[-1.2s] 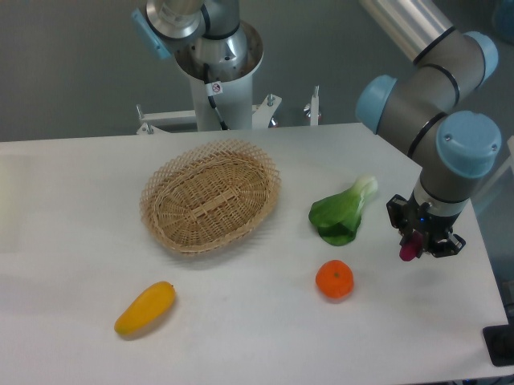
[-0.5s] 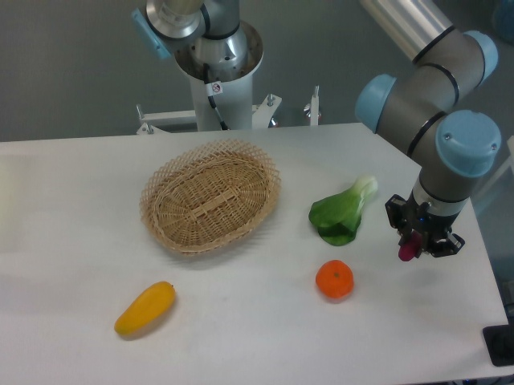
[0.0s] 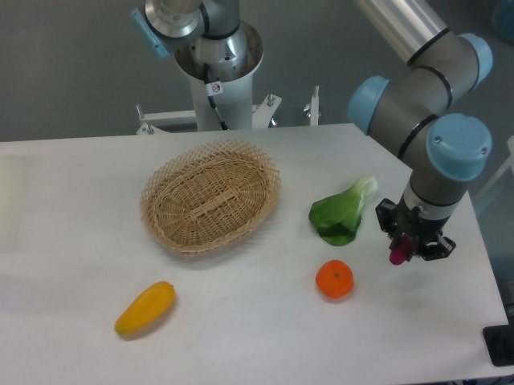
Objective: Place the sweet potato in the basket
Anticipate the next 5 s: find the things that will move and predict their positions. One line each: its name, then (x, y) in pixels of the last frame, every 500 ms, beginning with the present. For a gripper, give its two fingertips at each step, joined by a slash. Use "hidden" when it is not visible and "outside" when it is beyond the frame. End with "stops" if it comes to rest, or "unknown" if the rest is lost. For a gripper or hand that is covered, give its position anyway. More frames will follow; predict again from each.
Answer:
purple sweet potato: (402, 249) (366, 258) (316, 232) (269, 203) (239, 183) (232, 179) (228, 179) stops
gripper: (400, 256)/(396, 253) (364, 264)/(360, 261) (299, 245)/(295, 242) (239, 206)/(237, 202) (219, 186)/(216, 182) (216, 187)/(213, 182) (221, 199)/(204, 172) (233, 218)/(211, 186) (283, 236)/(256, 205) (337, 239)/(306, 207) (392, 251)/(355, 220)

